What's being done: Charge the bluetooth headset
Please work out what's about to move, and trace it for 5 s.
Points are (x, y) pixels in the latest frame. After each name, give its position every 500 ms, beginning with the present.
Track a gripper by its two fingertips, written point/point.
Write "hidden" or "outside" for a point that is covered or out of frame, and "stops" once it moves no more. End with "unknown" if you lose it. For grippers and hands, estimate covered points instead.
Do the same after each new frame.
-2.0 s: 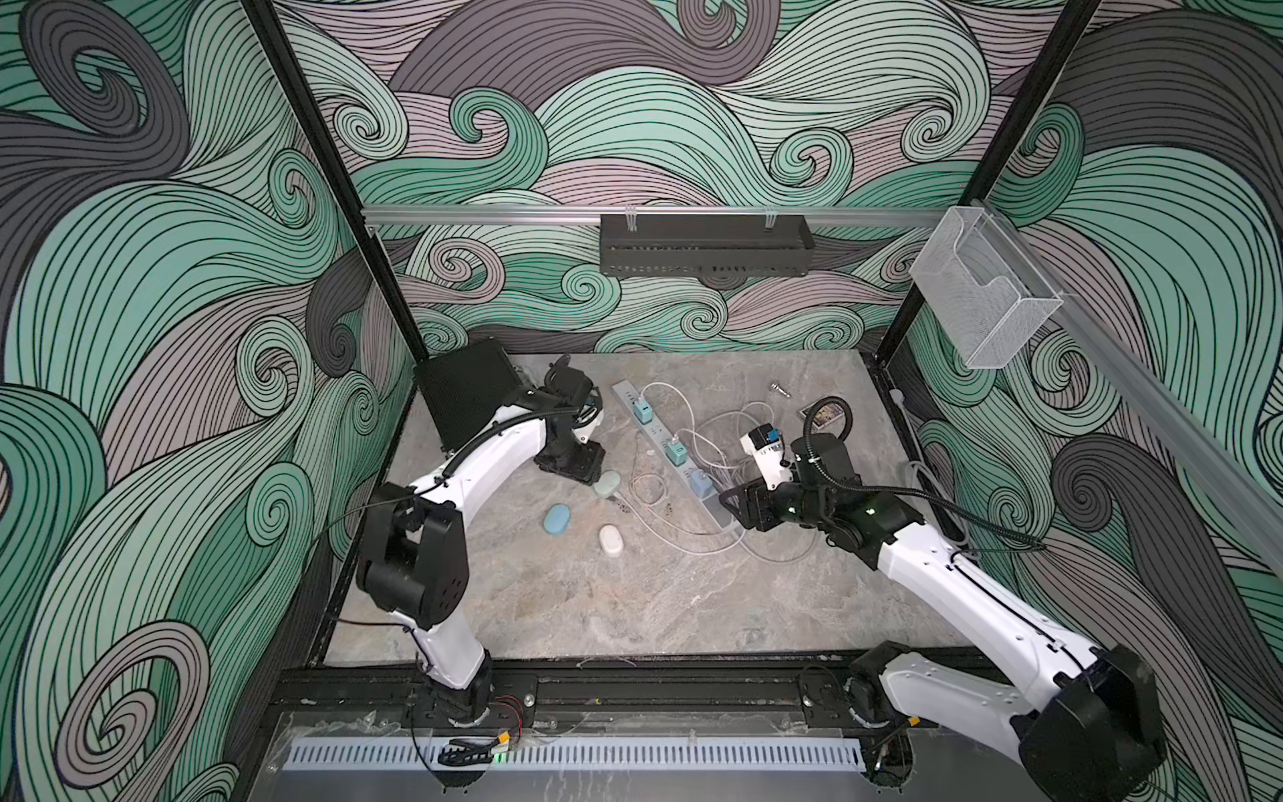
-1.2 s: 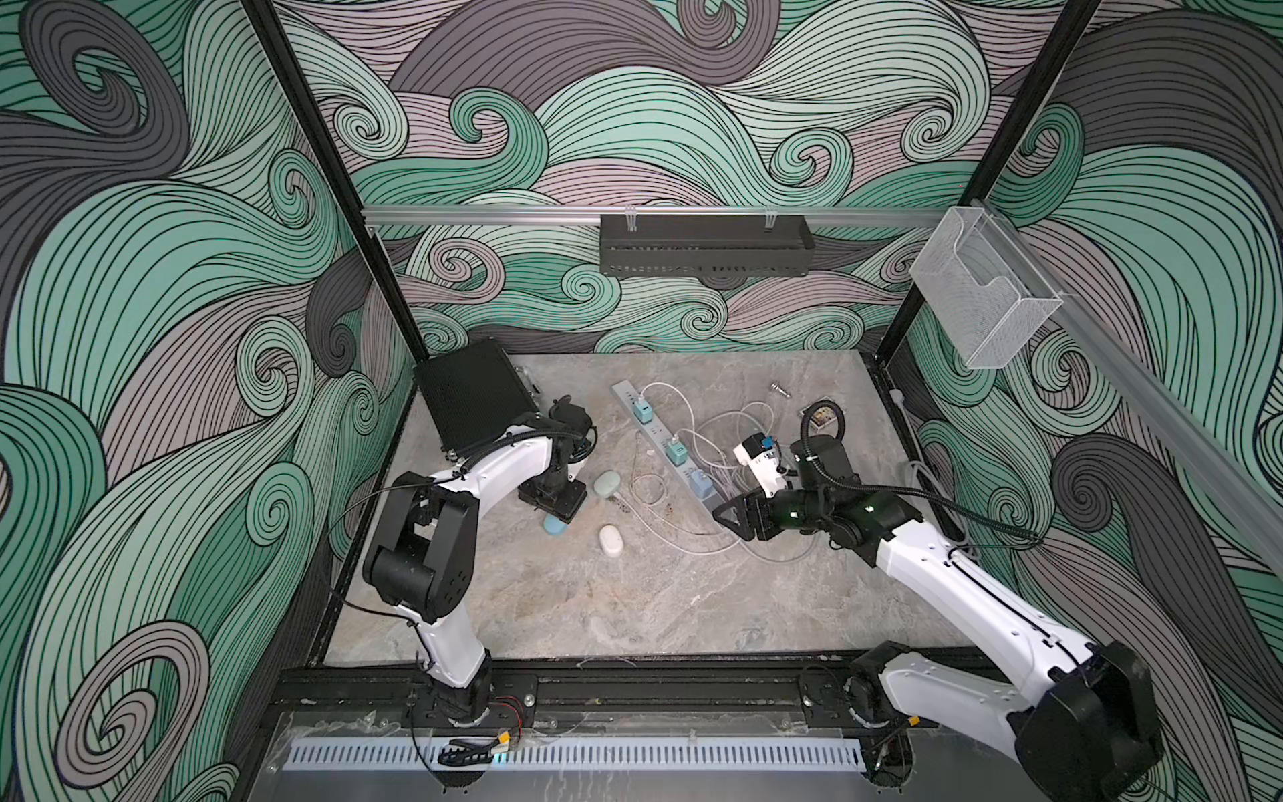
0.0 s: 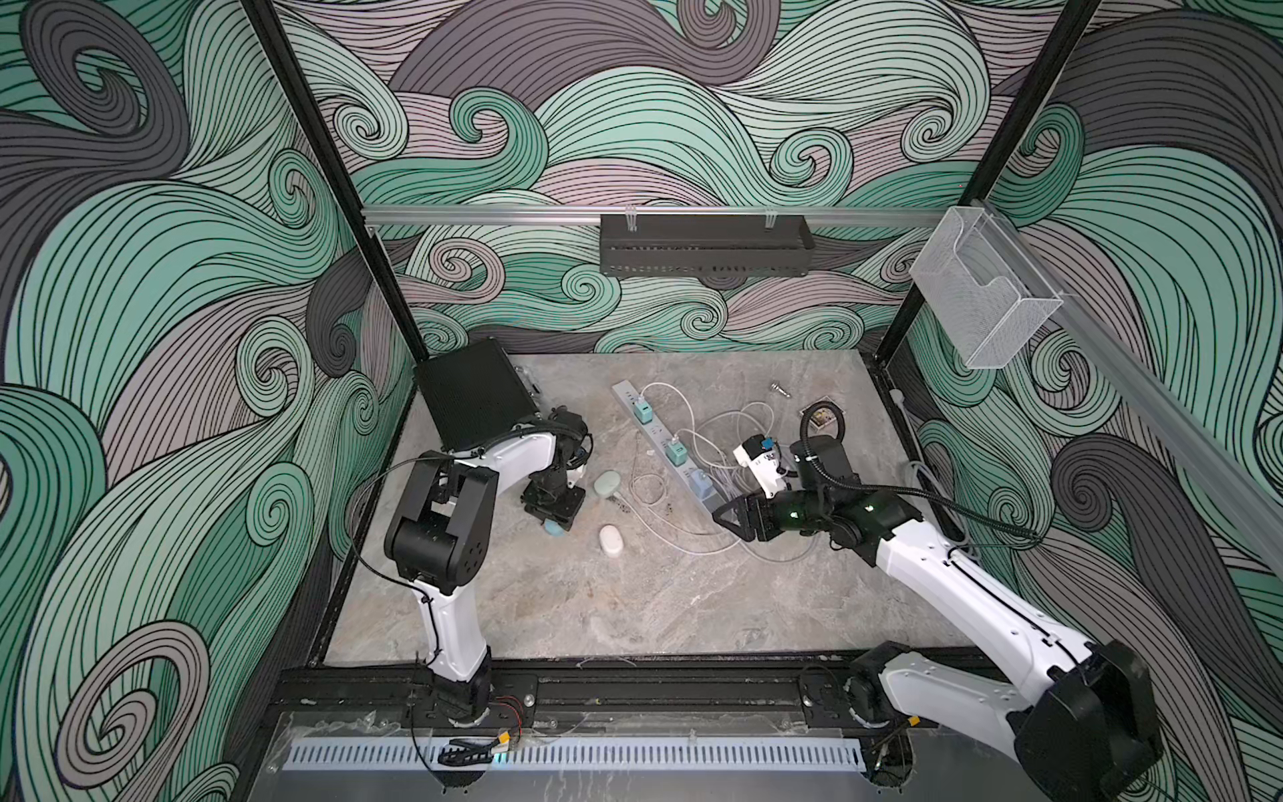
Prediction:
blue earbud case: (555, 519) (555, 519) (555, 519) (557, 519) (569, 493) (558, 487) stops
robot's left gripper: (546, 520)/(568, 528) (547, 520)/(570, 528) (549, 521)/(571, 527) (552, 519)/(570, 524) (561, 501)/(579, 501) (548, 494)/(566, 491) stops
robot's right gripper: (713, 517)/(733, 508) (713, 518)/(732, 510) (713, 518)/(732, 510) (714, 519)/(732, 512) (720, 501)/(737, 495) (668, 476)/(689, 469) (630, 458)/(649, 455) (633, 460)/(644, 459) (633, 465)/(639, 465) (636, 466)/(637, 466) (643, 472)/(644, 472)

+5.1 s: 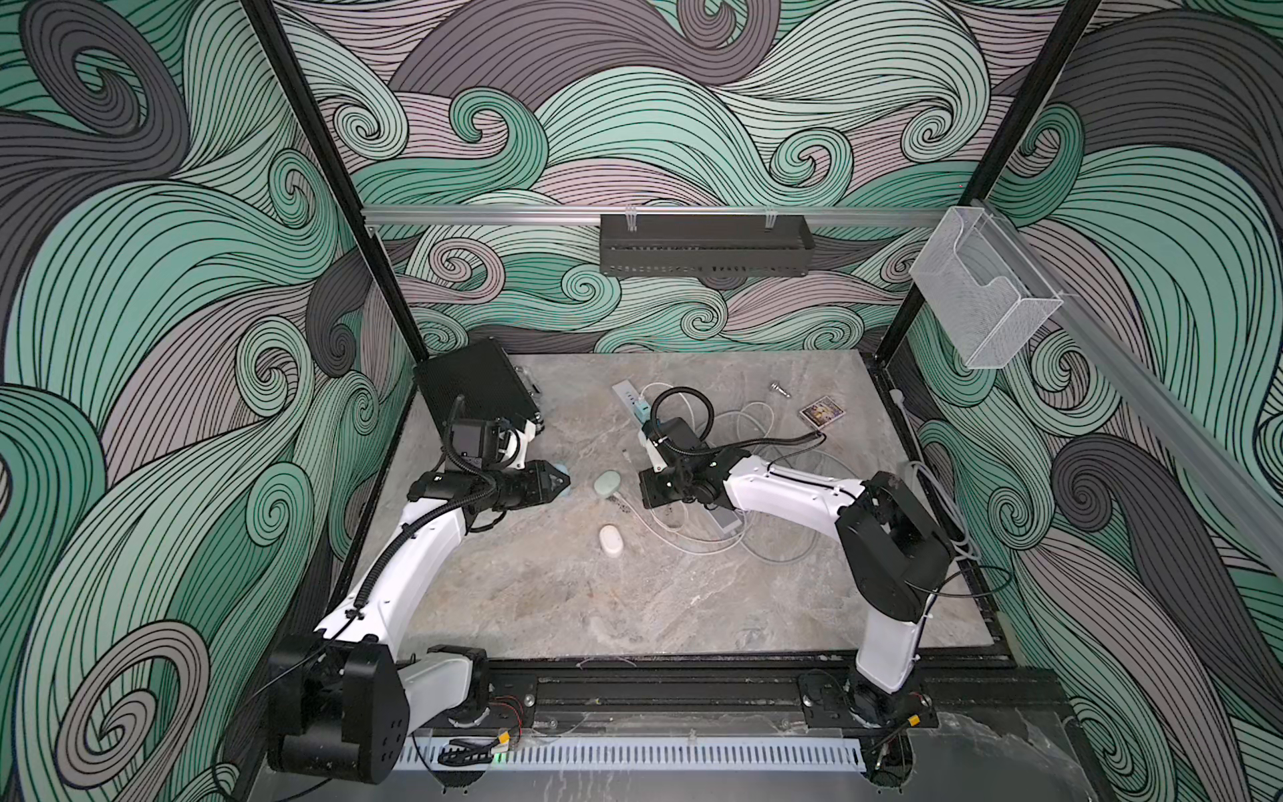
blue earbud case: (559, 477) (559, 477) (559, 477) (559, 477) (559, 477) (560, 477) (567, 475) (581, 471) (608, 476) (622, 492) (630, 499)
white charging cable: (682, 501) (689, 509) (685, 507) (680, 507) (680, 509) (683, 513) (691, 517) (702, 519) (708, 519) (718, 521) (722, 521)
robot's left gripper: (550, 486)/(566, 481) (551, 487)/(568, 483) (552, 487)/(568, 483) (552, 487)/(568, 483) (552, 488)/(568, 483) (552, 488)/(568, 483) (554, 486)/(570, 482) (576, 477)/(591, 474) (602, 481)/(617, 480) (616, 489)/(629, 490) (625, 496)/(638, 497)
robot's right gripper: (643, 487)/(644, 487) (638, 513)/(639, 512) (628, 511)/(642, 502) (630, 488)/(641, 484) (631, 495)/(639, 492) (631, 494)/(632, 493) (640, 489)/(641, 489) (653, 498)/(654, 497) (659, 504)/(660, 503) (668, 504)/(668, 503) (670, 506)/(670, 505)

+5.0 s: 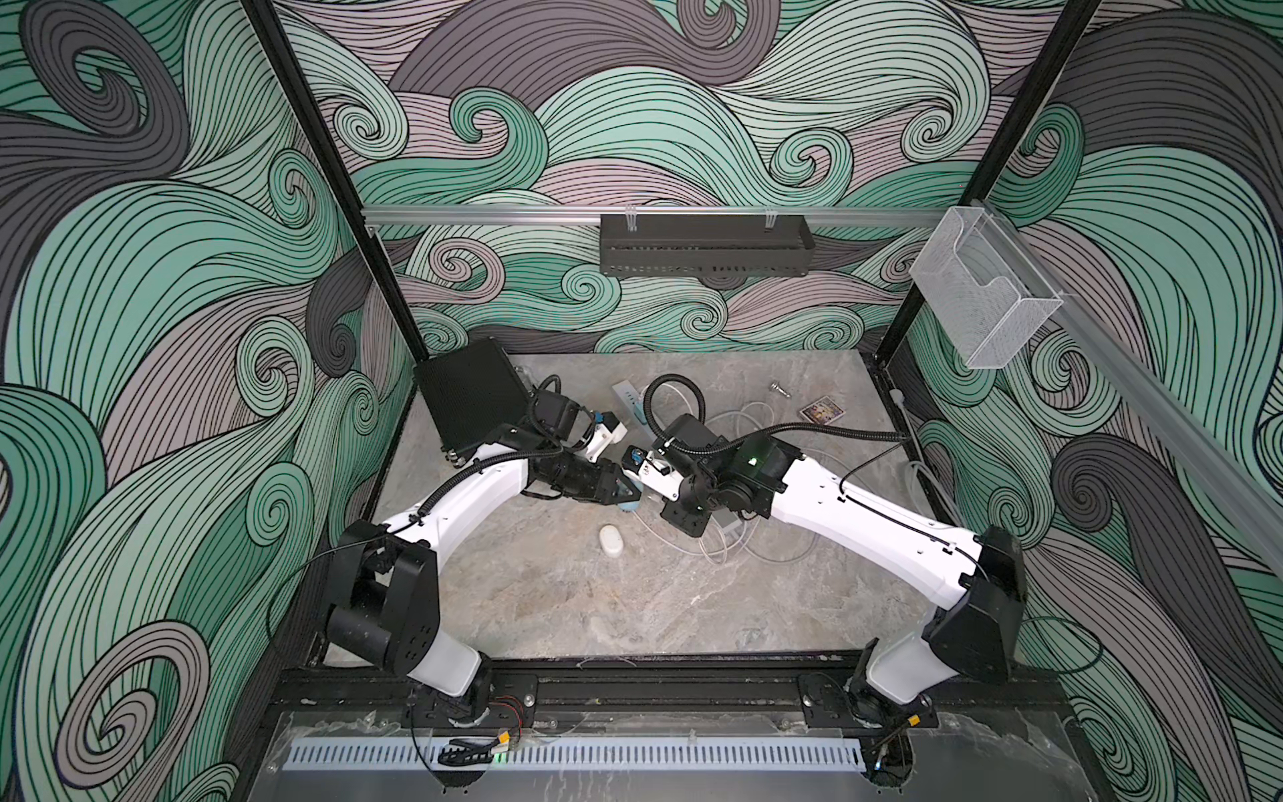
white charging cable: (722, 521) (722, 522) (722, 523) (722, 523) (722, 523) (728, 525) (746, 530) stops
robot's right gripper: (670, 505)/(670, 504) (670, 509)/(670, 508) (669, 509)/(670, 508) (669, 508)/(670, 507) (670, 509)/(671, 508) (686, 503)/(687, 502) (729, 522)/(730, 521) stops

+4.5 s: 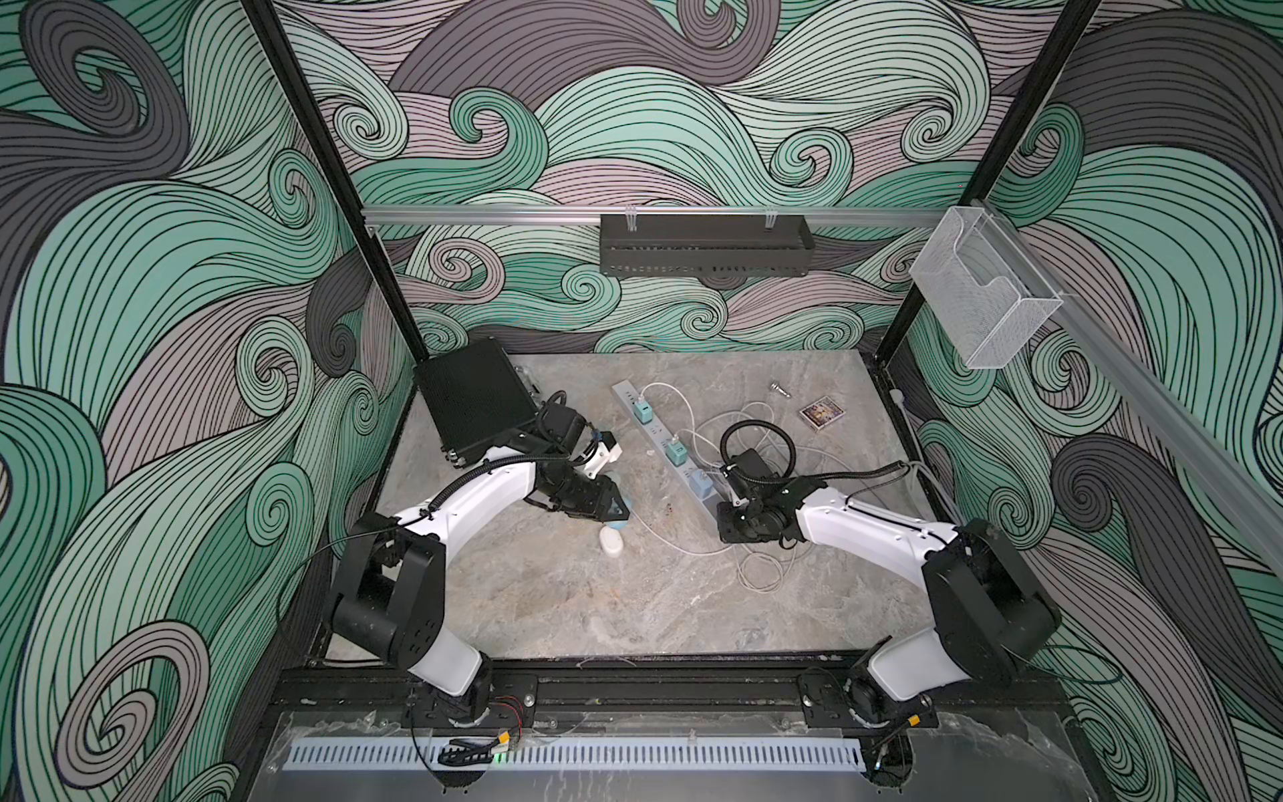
blue earbud case: (615, 517) (615, 517) (615, 517) (615, 517) (615, 517) (615, 517) (615, 517) (616, 516) (622, 508) (643, 489) (662, 495)
white charging cable: (750, 535) (750, 535) (750, 535) (750, 535) (750, 535) (750, 535) (750, 536) (751, 537) (742, 537) (727, 537) (722, 535)
robot's left gripper: (611, 515)/(626, 517) (610, 516)/(625, 518) (610, 515)/(625, 517) (610, 515)/(625, 517) (610, 515)/(625, 517) (610, 515)/(625, 518) (610, 515)/(625, 518) (610, 515)/(625, 518) (613, 504)/(628, 507) (636, 489)/(649, 498) (653, 496)/(664, 509)
robot's right gripper: (724, 528)/(731, 528) (727, 529)/(736, 530) (727, 525)/(738, 526) (719, 522)/(731, 525) (718, 519)/(728, 522) (719, 519)/(729, 520) (720, 519)/(724, 518) (729, 524)/(731, 524) (710, 521)/(711, 521) (690, 517)/(691, 517) (685, 516)/(686, 516)

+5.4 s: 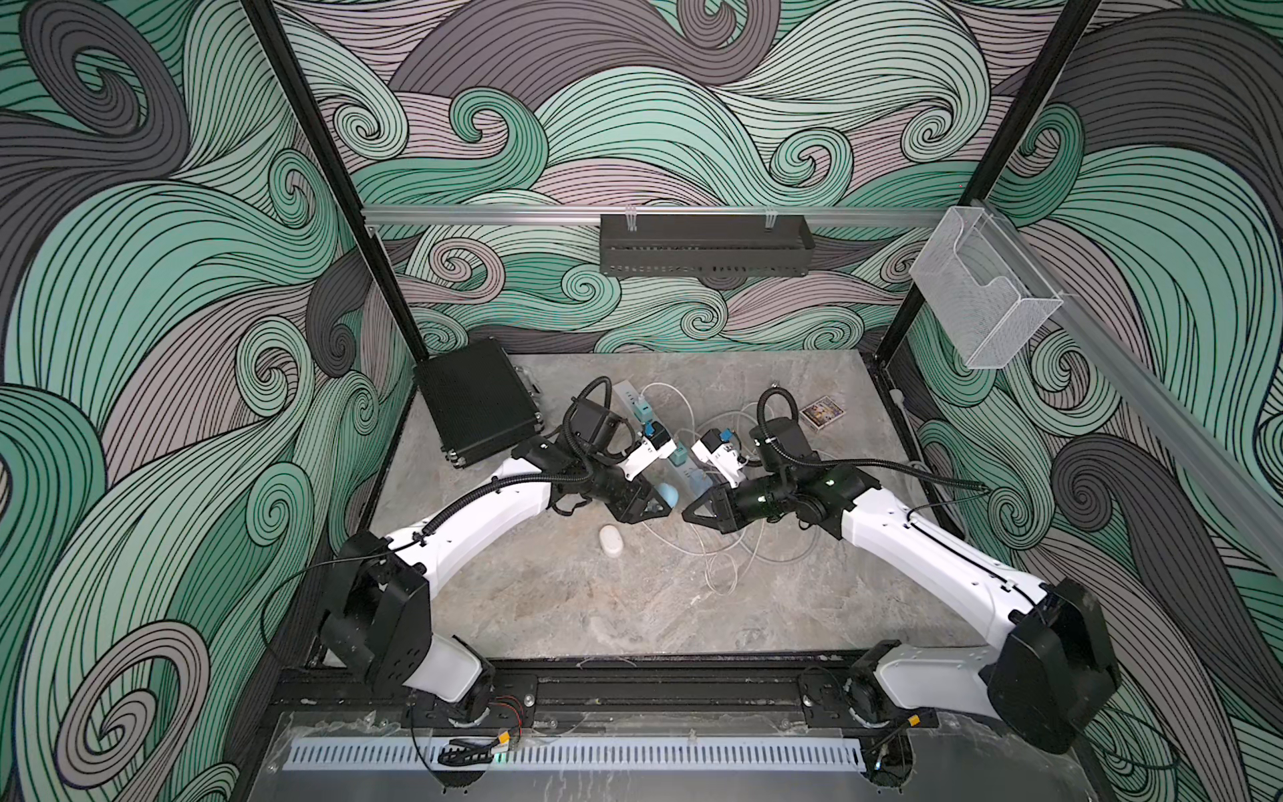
blue earbud case: (666, 497) (667, 497) (668, 497) (668, 498) (668, 499) (668, 499) (668, 499) (668, 493) (672, 489) (639, 473) (596, 448)
white charging cable: (720, 535) (716, 535) (716, 535) (715, 536) (714, 537) (714, 537) (714, 537) (716, 531) (718, 524) (693, 501) (666, 475)
robot's left gripper: (657, 498)/(668, 511) (658, 499)/(669, 512) (658, 499)/(669, 512) (658, 499)/(670, 513) (659, 500)/(669, 516) (662, 503)/(672, 518) (662, 505)/(672, 519) (660, 497)/(671, 511) (658, 481)/(672, 493) (642, 481)/(657, 487) (574, 445)/(591, 440)
robot's right gripper: (684, 517)/(684, 516) (679, 514)/(680, 514) (678, 515)/(679, 515) (676, 514)/(677, 514) (675, 514)/(677, 514) (676, 513)/(677, 513) (674, 514)/(675, 514) (675, 504)/(676, 504) (678, 485)/(680, 485) (709, 461)/(726, 459) (725, 472)/(747, 468)

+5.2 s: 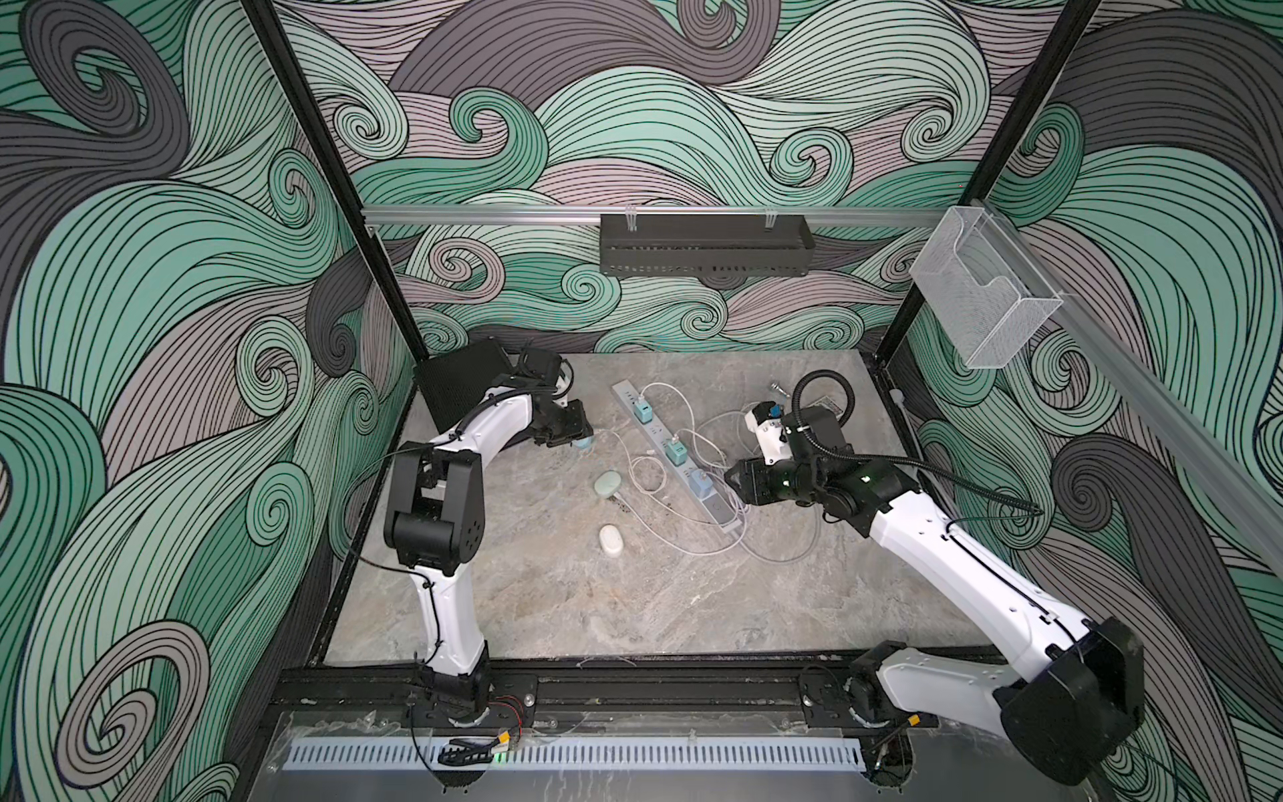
robot's left gripper: (573, 438)/(589, 433) (572, 448)/(588, 444) (567, 451)/(589, 445) (554, 464)/(576, 460) (552, 523)/(573, 519) (545, 540)/(566, 534) (546, 541)/(566, 535) (546, 541)/(566, 535) (546, 541)/(566, 535) (552, 518)/(572, 515) (552, 488)/(572, 486)
robot's right gripper: (726, 478)/(748, 474) (726, 484)/(750, 480) (729, 483)/(753, 479) (705, 504)/(727, 497) (654, 541)/(681, 535) (616, 532)/(643, 527) (605, 537)/(632, 533) (599, 540)/(626, 536) (603, 543)/(624, 539) (608, 533)/(621, 532) (614, 517)/(637, 515)

